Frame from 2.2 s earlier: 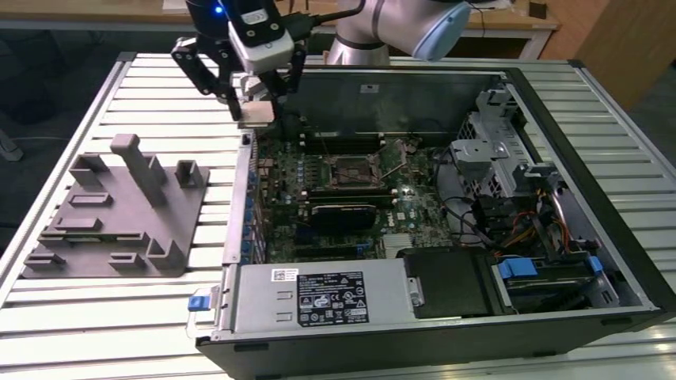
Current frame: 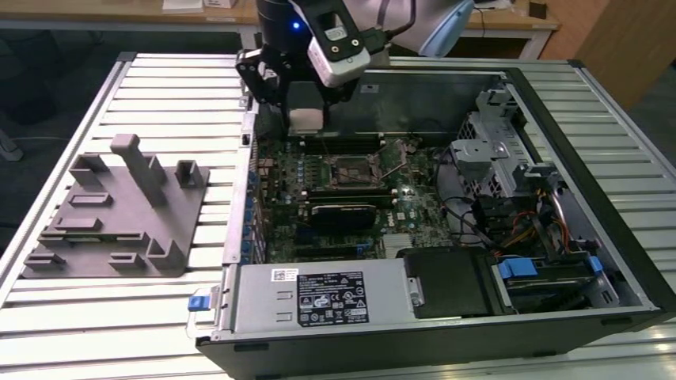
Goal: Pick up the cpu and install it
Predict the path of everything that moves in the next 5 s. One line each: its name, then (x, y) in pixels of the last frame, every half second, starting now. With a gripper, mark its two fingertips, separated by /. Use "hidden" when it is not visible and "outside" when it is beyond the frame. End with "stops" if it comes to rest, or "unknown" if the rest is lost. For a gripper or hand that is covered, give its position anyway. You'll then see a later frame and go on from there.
silver square CPU: (305, 121) (313, 124) (321, 127) (328, 129) (335, 132) (341, 134) (346, 136) (349, 138) (352, 140) stops
gripper: (325, 137)/(292, 138) (331, 139)/(299, 141) (339, 141)/(306, 143) (345, 143)/(314, 144) (352, 145)/(321, 146) (358, 146)/(327, 148) (361, 148)/(330, 150) (364, 150)/(334, 152) (367, 151)/(337, 154) stops

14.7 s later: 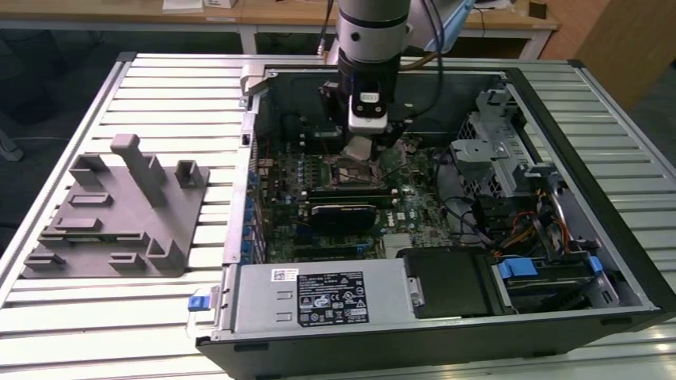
gripper: (374, 166)/(350, 155) (373, 167)/(351, 154) (373, 168)/(352, 154) (372, 169)/(353, 154) (372, 171)/(354, 154) (371, 172)/(355, 155) (370, 173)/(356, 155) (369, 174)/(358, 155) stops

